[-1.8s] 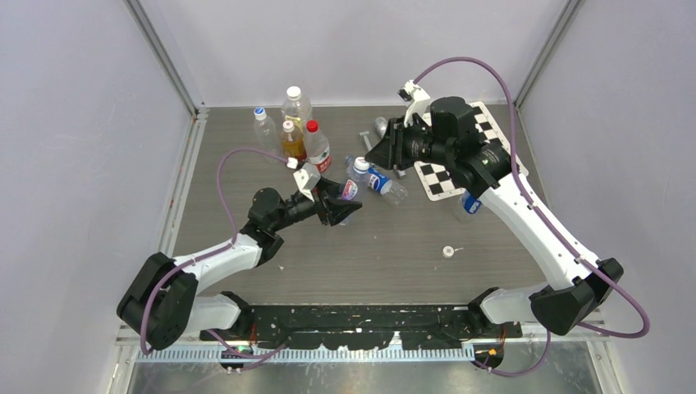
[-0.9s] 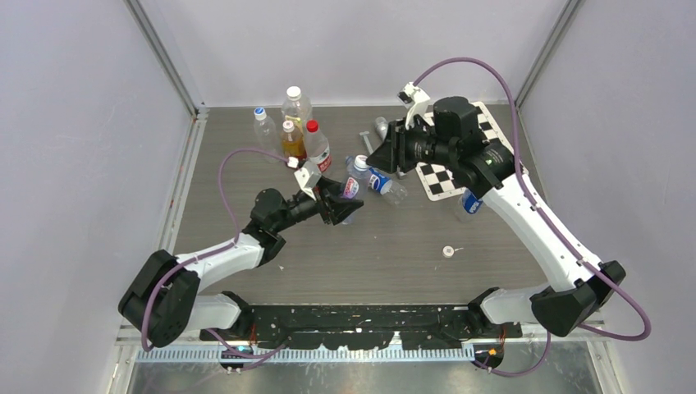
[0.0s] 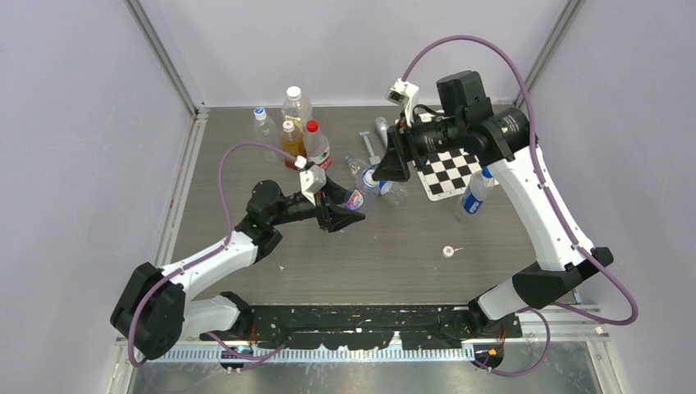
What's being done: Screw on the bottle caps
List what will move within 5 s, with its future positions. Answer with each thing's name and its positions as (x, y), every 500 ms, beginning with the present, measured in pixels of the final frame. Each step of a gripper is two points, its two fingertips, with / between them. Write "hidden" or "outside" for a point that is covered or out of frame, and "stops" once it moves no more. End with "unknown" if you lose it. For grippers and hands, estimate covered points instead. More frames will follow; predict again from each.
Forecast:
small clear bottle with purple label: (356, 199) (357, 199) (357, 199) (357, 191) (342, 182) (340, 195) (347, 211) (348, 217) (349, 214) (353, 208) (356, 202)
robot's left gripper: (360, 198)/(364, 213) (361, 199)/(365, 214) (362, 196)/(366, 211) (353, 184)/(364, 198) (343, 177)/(354, 191) (339, 197)/(345, 213) (353, 214)/(353, 231) (354, 217)/(353, 234) (354, 217)/(353, 234) (351, 205)/(358, 221) (347, 194)/(359, 207)
robot's right gripper: (373, 177)/(383, 163) (371, 180)/(378, 170) (371, 178)/(376, 171) (371, 176)/(380, 176) (361, 162)/(380, 167) (377, 181)/(390, 163) (374, 201)/(377, 179) (367, 205)/(367, 188) (364, 204)/(363, 193) (362, 191)/(369, 187) (360, 175)/(380, 177)

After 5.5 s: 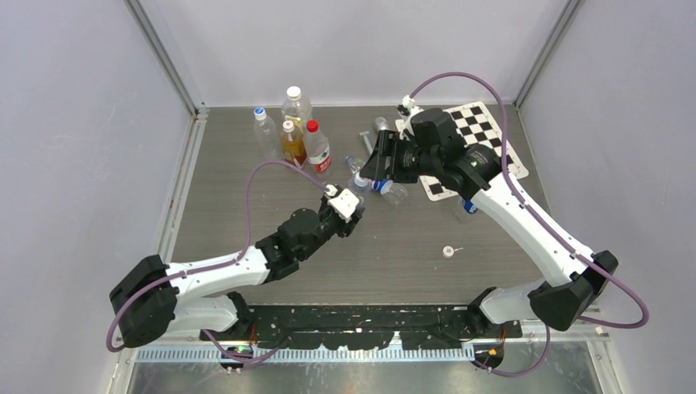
small clear bottle with purple label: (353, 195) (359, 200) (375, 202) (434, 201) (441, 210) stops
robot's left gripper: (351, 194)/(364, 206) (354, 197)/(367, 209) (343, 190)/(366, 212) (295, 184)/(325, 202) (285, 190)/(315, 206) (285, 190)/(315, 206) (285, 190)/(315, 206) (287, 197)/(317, 214) (282, 206)/(312, 223) (267, 208)/(299, 222) (271, 207)/(303, 221)
robot's right gripper: (362, 174)/(382, 175) (356, 181)/(368, 180) (378, 178)/(389, 177) (437, 179)/(449, 180) (441, 192)/(453, 194) (440, 190)/(456, 193) (436, 186)/(462, 191) (439, 176)/(470, 182) (443, 166)/(477, 173) (445, 161)/(479, 172) (405, 148)/(439, 152)

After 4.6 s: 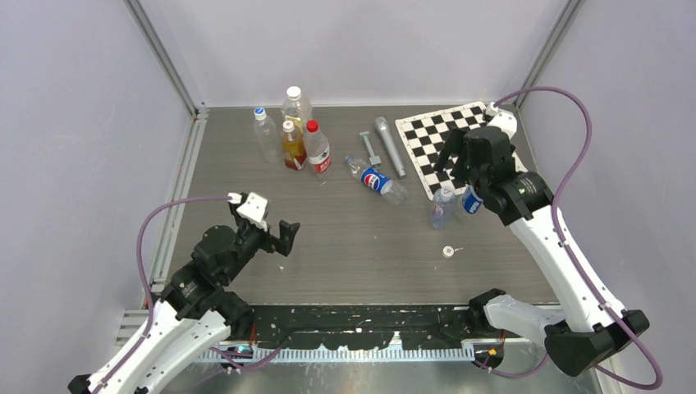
clear Pepsi bottle with blue label: (377, 181) (377, 181) (377, 181) (372, 197) (365, 217) (359, 229) (351, 239) (350, 242) (342, 247) (344, 258) (347, 263)
robot's left gripper: (268, 206)/(300, 222) (271, 212)/(304, 221) (273, 225)/(307, 225) (281, 228)/(314, 225) (298, 223)/(328, 214) (320, 234)/(345, 220) (325, 235)/(349, 220) (333, 248)/(359, 237) (332, 249)/(350, 246) (335, 257)/(349, 267) (335, 262)/(348, 277)
robot's right gripper: (441, 157)/(476, 168) (393, 154)/(425, 154) (372, 180)/(400, 174) (376, 203)/(397, 196) (366, 237)/(388, 235) (353, 248)/(376, 249) (355, 240)/(384, 242) (374, 209)/(406, 208) (419, 217)/(453, 224) (445, 234)/(477, 251) (444, 245)/(464, 263)

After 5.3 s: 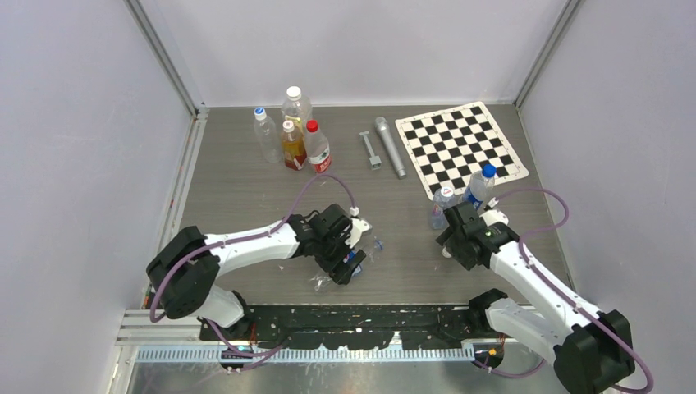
clear Pepsi bottle with blue label: (347, 264) (347, 266) (346, 265) (347, 267) (355, 263) (357, 247) (359, 232) (361, 222) (362, 220) (362, 221) (363, 228)
white bottle cap: (448, 251) (448, 251) (448, 251) (448, 254) (448, 255) (432, 236) (416, 218) (403, 205) (399, 203) (400, 208) (399, 217)
robot's left gripper: (332, 263)/(348, 281) (334, 262)/(352, 280) (336, 265)/(353, 283) (337, 267)/(353, 285) (346, 265)/(355, 277) (351, 251)/(358, 263) (345, 229)/(351, 244) (351, 220)/(356, 235) (352, 217)/(358, 232) (354, 219)/(360, 234) (353, 229)/(357, 243)
robot's right gripper: (444, 243)/(460, 258) (446, 244)/(458, 257) (445, 248)/(456, 257) (448, 250)/(456, 257) (449, 255)/(457, 262) (434, 236)/(444, 240) (418, 218)/(426, 216) (400, 204)/(406, 200) (399, 206)/(404, 201) (399, 210)/(404, 205) (398, 220)/(402, 215)

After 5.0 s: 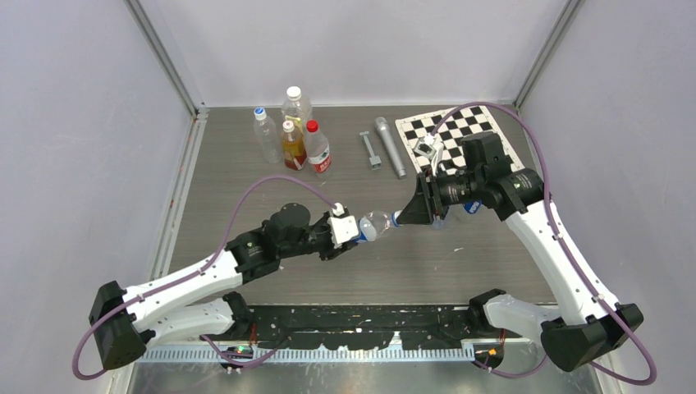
clear Pepsi bottle with blue label: (363, 229) (361, 225) (359, 216) (361, 207) (362, 206) (361, 209) (361, 214) stops
white bottle cap: (399, 218) (396, 211) (392, 202) (394, 193) (393, 190) (390, 191) (390, 197) stops
robot's left gripper: (354, 229)/(358, 243) (354, 228)/(359, 241) (349, 215)/(355, 225) (349, 206)/(355, 215) (350, 205)/(356, 214) (346, 212)/(353, 221) (348, 217)/(354, 226) (352, 215)/(358, 223) (353, 217)/(358, 225) (356, 213)/(362, 221) (352, 220)/(357, 228)
robot's right gripper: (398, 220)/(402, 215) (396, 215)/(400, 210) (390, 201)/(396, 200) (391, 188)/(397, 194) (393, 184)/(403, 194) (394, 173)/(413, 186) (402, 182)/(412, 183) (397, 188)/(402, 189) (395, 193)/(397, 193) (398, 183)/(400, 183) (398, 180)/(411, 175)

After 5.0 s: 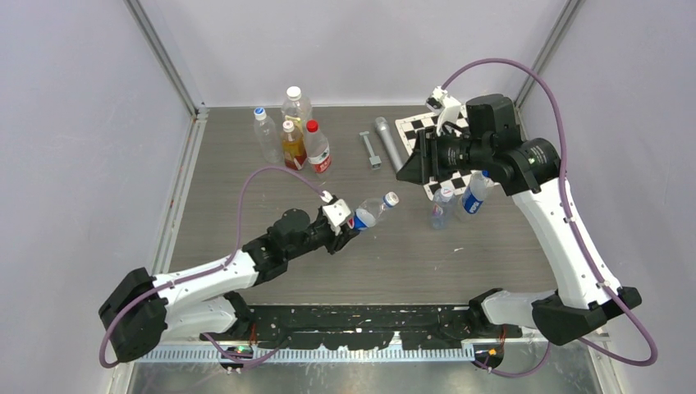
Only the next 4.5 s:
clear Pepsi bottle with blue label: (362, 218) (357, 222) (360, 225) (361, 226) (361, 226) (361, 226) (361, 226) (361, 225) (359, 209) (358, 199)
white bottle cap: (391, 199) (386, 201) (389, 204) (391, 206) (391, 206) (391, 206) (391, 205) (391, 204) (388, 192) (386, 184)
robot's left gripper: (353, 221)/(358, 229) (353, 226)/(356, 235) (358, 228)/(360, 236) (359, 228)/(361, 236) (359, 228)/(361, 237) (359, 228)/(361, 236) (359, 228)/(361, 236) (359, 227)/(361, 236) (355, 214)/(359, 222) (345, 200)/(351, 207)
robot's right gripper: (398, 176)/(409, 172) (397, 199)/(406, 185) (393, 208)/(397, 193) (392, 208)/(394, 198) (392, 206)/(394, 198) (391, 203)/(396, 191) (391, 206)/(395, 194) (390, 205)/(394, 197) (386, 193)/(392, 187) (384, 176)/(392, 181)

